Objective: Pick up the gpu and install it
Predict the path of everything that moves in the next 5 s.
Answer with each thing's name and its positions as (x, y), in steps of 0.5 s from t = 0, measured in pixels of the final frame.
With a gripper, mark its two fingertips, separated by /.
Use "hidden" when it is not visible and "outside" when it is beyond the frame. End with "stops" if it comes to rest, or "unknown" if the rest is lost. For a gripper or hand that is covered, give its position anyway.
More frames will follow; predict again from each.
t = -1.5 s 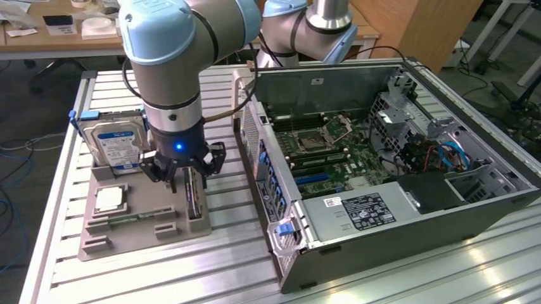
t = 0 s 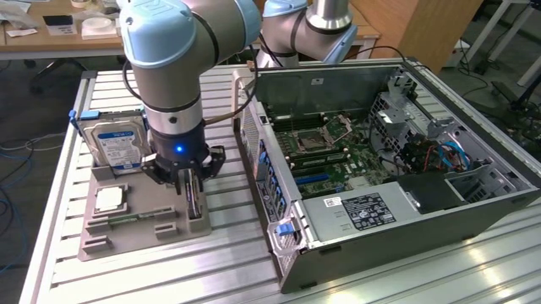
graphics card: (193, 193) (193, 193) (193, 193) (193, 193) (193, 193) (193, 193) (193, 193) (193, 193) (192, 190) (191, 182) (189, 173)
black two-finger gripper: (179, 194)/(202, 191) (181, 194)/(202, 191) (183, 194)/(201, 191) (184, 194)/(201, 192) (185, 194)/(201, 192) (185, 194)/(201, 192) (185, 194)/(201, 192) (185, 194)/(201, 191) (185, 190)/(201, 188) (183, 182)/(200, 180) (182, 174)/(198, 172)

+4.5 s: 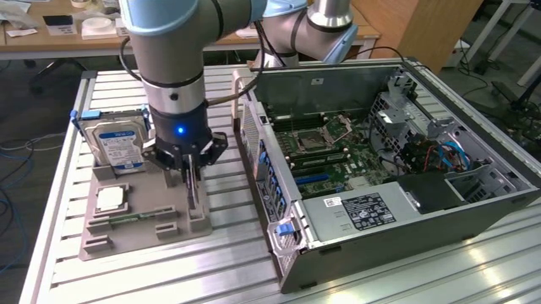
graphics card: (191, 182) (189, 173) (188, 165) (187, 157) (186, 153) (186, 148) (185, 139) (183, 127) (181, 114) (180, 103) (178, 95)
black two-finger gripper: (183, 182)/(200, 180) (182, 174)/(198, 172) (181, 167)/(198, 164) (179, 160)/(197, 157) (179, 156)/(196, 153) (178, 151)/(196, 148) (177, 143)/(195, 141) (175, 133)/(193, 130) (173, 121)/(192, 120) (171, 111)/(190, 109) (170, 103)/(189, 101)

